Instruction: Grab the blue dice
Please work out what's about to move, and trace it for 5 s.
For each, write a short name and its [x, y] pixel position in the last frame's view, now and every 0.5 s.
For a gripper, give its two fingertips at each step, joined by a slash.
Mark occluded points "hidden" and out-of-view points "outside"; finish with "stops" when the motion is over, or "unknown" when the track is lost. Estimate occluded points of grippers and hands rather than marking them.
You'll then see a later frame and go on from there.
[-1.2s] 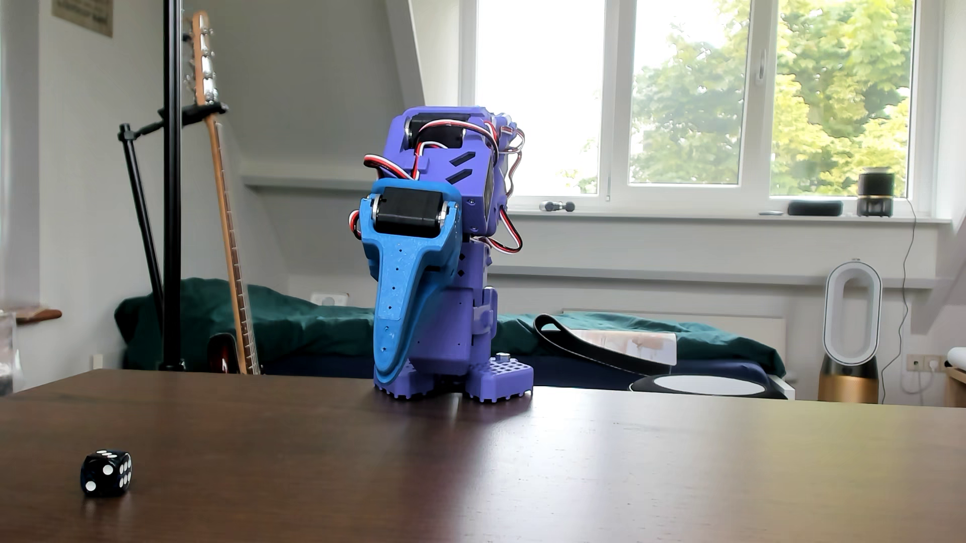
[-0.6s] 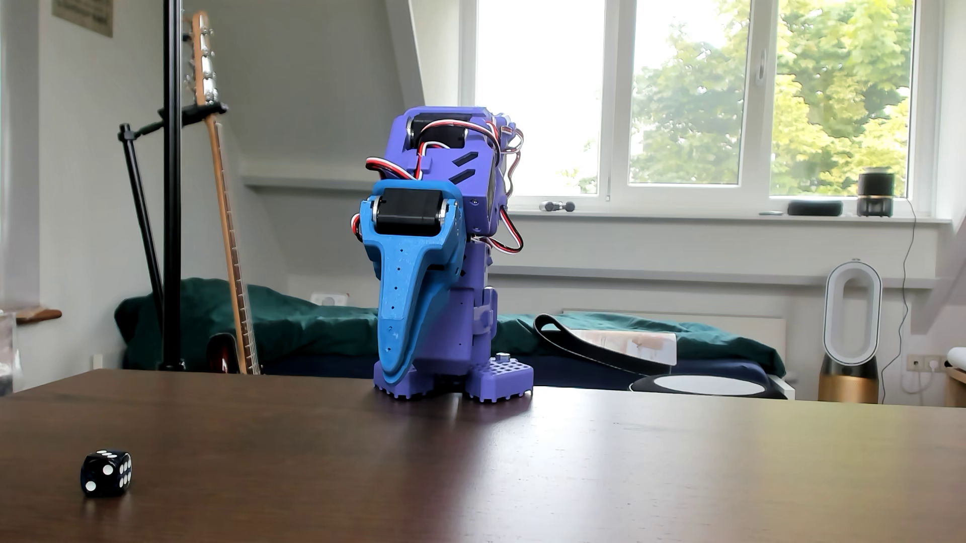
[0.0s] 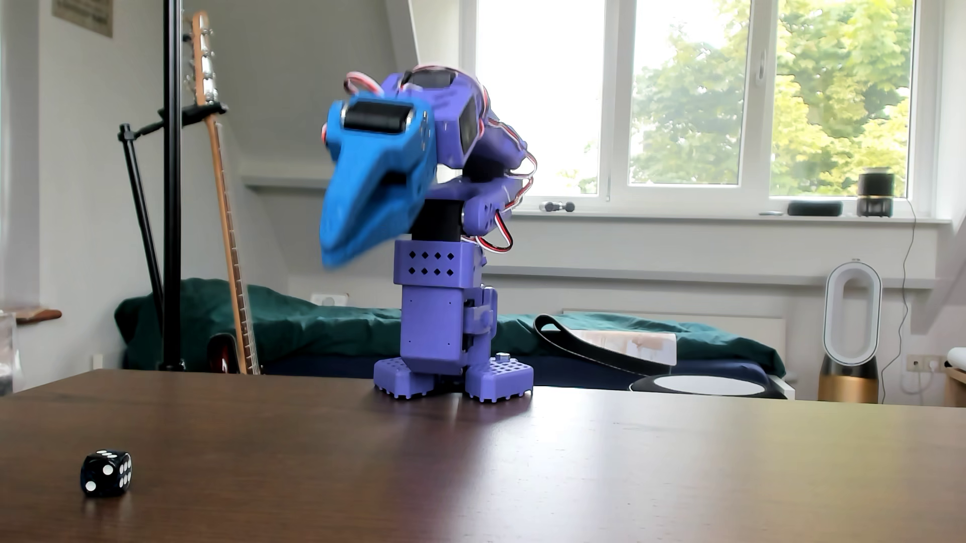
black dice with white dots: [106, 474] [106, 474] [106, 474] [106, 474] [106, 474] [112, 469] [121, 463] [108, 443] [197, 191] [301, 57] [345, 168]
blue robot gripper: [328, 250]/[331, 264] [280, 214]/[285, 224] [226, 207]/[240, 212] [147, 323]/[198, 314] [69, 438]/[155, 416] [79, 468]/[145, 446] [110, 457]/[137, 446] [97, 435]/[126, 428] [197, 171]/[214, 192] [307, 30]/[316, 70] [362, 55]/[368, 100]

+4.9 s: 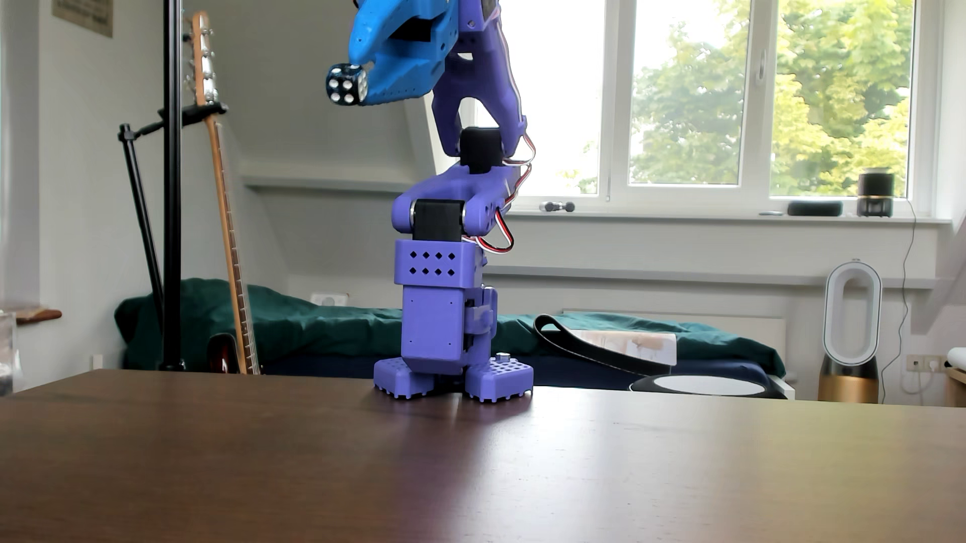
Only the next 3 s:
black dice with white dots: [347, 84] [338, 419] hidden hidden hidden hidden hidden
blue robot gripper: [355, 59]/[364, 100] [384, 45]/[381, 104] [388, 70]/[386, 120] [401, 173]/[402, 184] [401, 255]/[402, 264] [400, 337]/[403, 345] [400, 386]/[403, 394]

